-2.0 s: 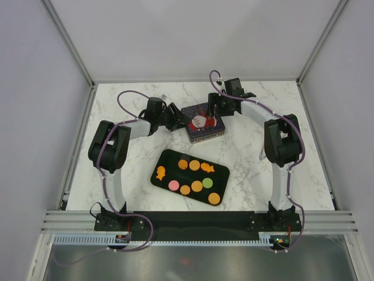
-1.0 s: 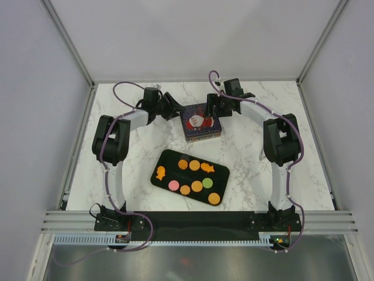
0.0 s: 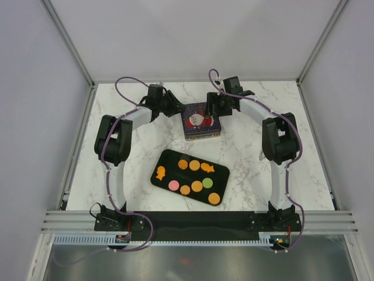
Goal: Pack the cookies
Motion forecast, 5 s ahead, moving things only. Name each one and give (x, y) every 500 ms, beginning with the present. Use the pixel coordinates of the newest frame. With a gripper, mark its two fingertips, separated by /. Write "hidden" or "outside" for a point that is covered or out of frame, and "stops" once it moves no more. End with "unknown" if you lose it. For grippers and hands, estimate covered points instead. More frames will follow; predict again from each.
blue Santa cookie tin: (200, 121) (201, 121) (204, 125) (207, 126) (210, 127) (213, 130) stops
robot's left gripper: (180, 112)/(185, 108) (180, 112)/(185, 109) (181, 121)/(185, 117) (184, 124)/(188, 120) (185, 124)/(189, 120) (190, 128)/(194, 125) (191, 128)/(195, 125) (189, 129)/(195, 125) (181, 120)/(184, 118) (175, 113)/(175, 113) (169, 104)/(169, 104)
robot's right gripper: (205, 116)/(217, 116) (205, 116)/(218, 115) (204, 115)/(218, 114) (205, 113)/(218, 111) (201, 113)/(215, 108) (187, 117)/(199, 113) (201, 109)/(214, 108) (219, 112)/(232, 114) (210, 114)/(214, 115) (190, 116)/(190, 116) (184, 121)/(184, 121)

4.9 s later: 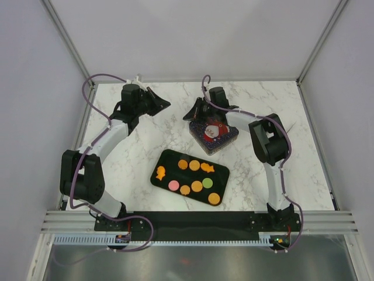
blue Santa cookie tin: (214, 131) (214, 131) (214, 131) (214, 131) (214, 131) (214, 131) (214, 131) (211, 129) (210, 127) (208, 124) (206, 122)
robot's left gripper: (169, 103)/(169, 103) (169, 104)/(169, 104) (166, 104)/(166, 104) (167, 104)/(167, 104) (166, 106)/(169, 104) (178, 115)/(186, 110) (185, 121)/(194, 118) (187, 123)/(193, 121) (187, 121)/(192, 120) (186, 120)/(191, 118) (184, 117)/(189, 116)
robot's right gripper: (184, 119)/(184, 119) (183, 120)/(183, 120) (182, 105)/(182, 105) (181, 123)/(181, 123) (182, 117)/(183, 118) (219, 92)/(228, 97) (224, 131)/(235, 137) (221, 128)/(231, 135) (219, 127)/(228, 133) (213, 129)/(223, 134) (206, 130)/(216, 135)

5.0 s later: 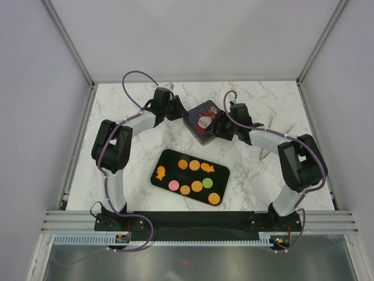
blue Santa cookie tin: (206, 122) (207, 123) (209, 123) (210, 124) (209, 126) (206, 128) (205, 127) (206, 128) (206, 128) (204, 128) (199, 126)
robot's right gripper: (205, 131)/(216, 135) (194, 143)/(205, 145) (208, 112)/(221, 115) (215, 114)/(228, 117) (215, 118)/(227, 121) (213, 120)/(224, 125) (213, 117)/(223, 123) (214, 114)/(224, 119) (216, 124)/(227, 130) (218, 129)/(222, 132) (214, 123)/(217, 130)

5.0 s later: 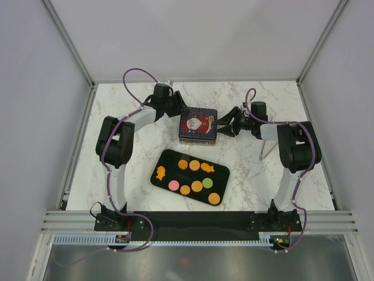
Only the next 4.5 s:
blue Santa cookie tin: (198, 126) (200, 125) (206, 128) (212, 134) stops
robot's left gripper: (182, 114)/(190, 111) (183, 115)/(189, 112) (187, 118)/(193, 115) (192, 125)/(197, 122) (190, 126)/(194, 123) (176, 117)/(176, 117) (171, 110)/(171, 110) (171, 110)/(171, 110) (165, 118)/(173, 115) (155, 130)/(165, 130)
robot's right gripper: (214, 123)/(217, 130) (214, 120)/(220, 127) (211, 105)/(215, 113) (203, 109)/(210, 114) (198, 109)/(202, 111) (193, 102)/(193, 102) (179, 120)/(179, 120) (181, 115)/(182, 116) (214, 83)/(228, 87) (232, 112)/(249, 116)

